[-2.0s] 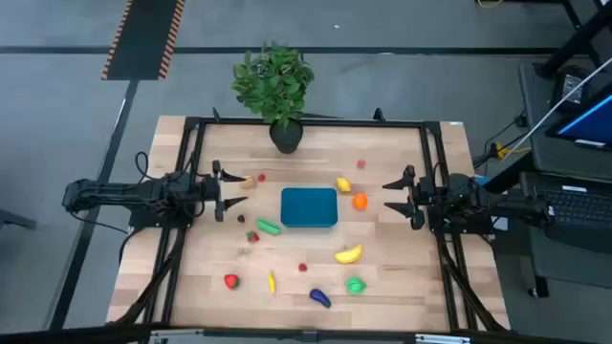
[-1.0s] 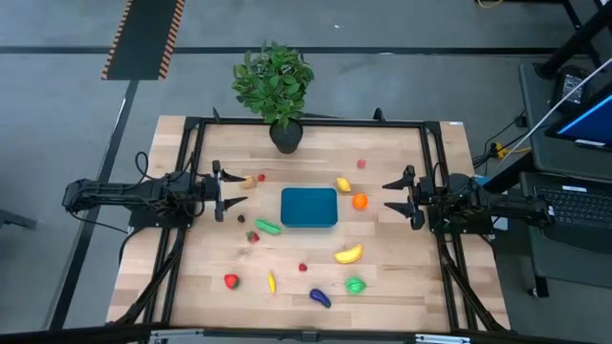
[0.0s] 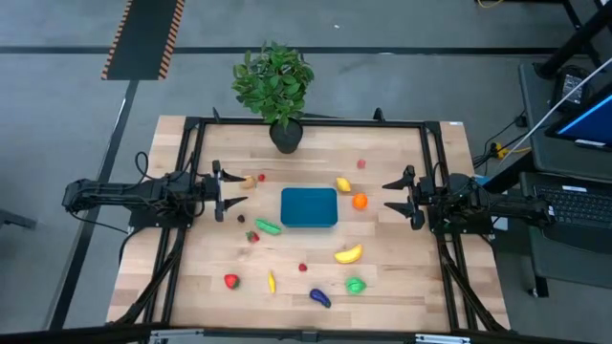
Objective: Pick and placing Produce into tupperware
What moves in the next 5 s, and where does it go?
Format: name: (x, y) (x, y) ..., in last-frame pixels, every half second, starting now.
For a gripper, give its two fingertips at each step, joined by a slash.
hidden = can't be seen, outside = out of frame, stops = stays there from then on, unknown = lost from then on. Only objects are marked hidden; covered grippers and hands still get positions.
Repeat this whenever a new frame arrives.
robot's left gripper: (247, 181)/(248, 197) (247, 181)/(248, 198) (247, 181)/(248, 197) (247, 181)/(248, 197) (247, 181)/(248, 197) (246, 178)/(248, 194) (246, 176)/(248, 191) (247, 175)/(248, 191) (258, 177)/(260, 193) (266, 178)/(268, 194) (260, 170)/(266, 184)
robot's right gripper: (385, 204)/(383, 188) (385, 204)/(383, 188) (385, 204)/(383, 188) (385, 204)/(383, 188) (385, 204)/(383, 188) (385, 204)/(383, 187) (384, 197)/(383, 182) (388, 194)/(388, 177) (375, 191)/(376, 176) (372, 184)/(376, 170) (371, 178)/(379, 165)

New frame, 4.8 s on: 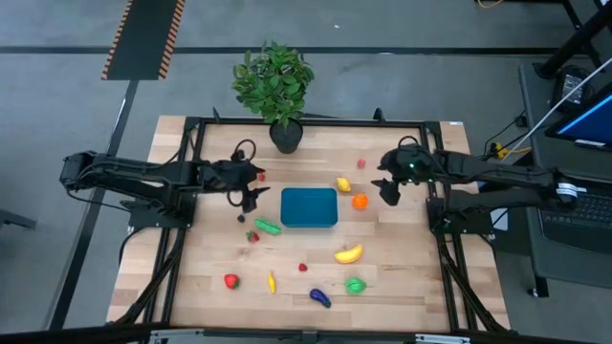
small pink fruit: (361, 164) (361, 164) (361, 164) (361, 164) (361, 164) (361, 164) (361, 164) (361, 164) (360, 160) (359, 152) (359, 144)
robot's right gripper: (372, 182)/(378, 169) (368, 174)/(376, 162) (367, 172)/(373, 159) (364, 168)/(368, 155) (360, 170)/(365, 157) (357, 172)/(362, 160) (356, 170)/(361, 160) (358, 167)/(360, 162) (356, 161)/(358, 156) (350, 152)/(353, 148) (355, 150)/(357, 144)

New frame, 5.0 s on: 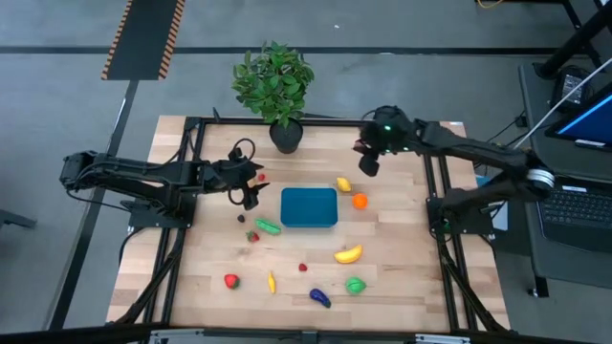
small pink fruit: (359, 144) (358, 160) (358, 175) (358, 190) (347, 189) (337, 187) (328, 187) (326, 189) (323, 191) (322, 195) (321, 201)
robot's left gripper: (264, 169)/(269, 184) (274, 182)/(276, 198) (278, 192)/(276, 209) stops
robot's right gripper: (355, 150)/(357, 144) (363, 174)/(363, 168) (363, 195)/(361, 188) (354, 194)/(353, 187) (339, 191)/(338, 185) (328, 193)/(327, 187) (327, 193)/(326, 187) (322, 190)/(321, 184) (321, 196)/(321, 190) (321, 201)/(321, 195) (321, 206)/(320, 200)

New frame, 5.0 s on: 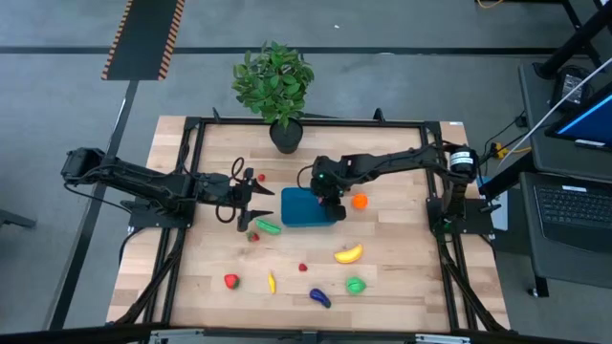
robot's right gripper: (321, 206)/(320, 200) (319, 205)/(319, 199) (320, 206)/(320, 200) (321, 210)/(320, 196) (319, 209)/(318, 194) (319, 206)/(315, 190) (331, 198)/(328, 181) (348, 200)/(347, 184) (346, 191)/(348, 175) (350, 182)/(356, 168) (350, 178)/(357, 166)

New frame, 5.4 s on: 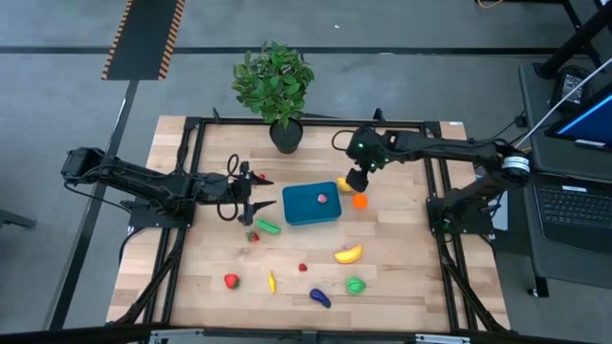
yellow lemon: (343, 184) (343, 184) (343, 184) (343, 184) (343, 184) (343, 184) (343, 183) (342, 182) (347, 175) (359, 165) (362, 180)
robot's right gripper: (348, 178)/(355, 165) (346, 184)/(353, 172) (341, 186)/(347, 174) (341, 188)/(347, 176) (340, 190)/(347, 178) (341, 189)/(346, 179) (341, 189)/(345, 180) (342, 187)/(345, 178) (344, 180)/(347, 170) (358, 173)/(360, 162) (361, 187)/(361, 176)

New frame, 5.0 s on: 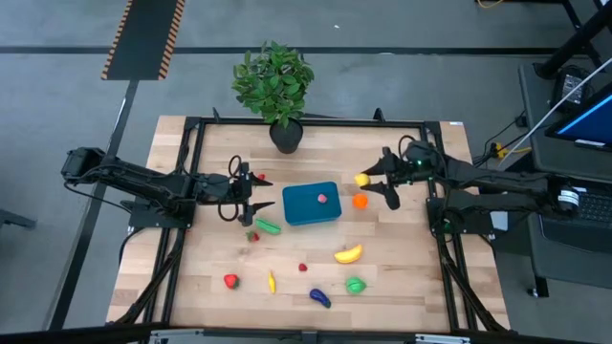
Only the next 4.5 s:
yellow lemon: (362, 180) (362, 183) (360, 182) (351, 183) (339, 185) (327, 186) (329, 191) (330, 196) (327, 199) (321, 202)
robot's right gripper: (361, 187)/(361, 176) (362, 191)/(360, 179) (360, 185)/(359, 172) (350, 190)/(348, 178) (336, 193)/(333, 182) (329, 194)/(326, 182) (335, 197)/(332, 186) (335, 204)/(332, 193) (329, 209)/(327, 198) (323, 210)/(320, 199)

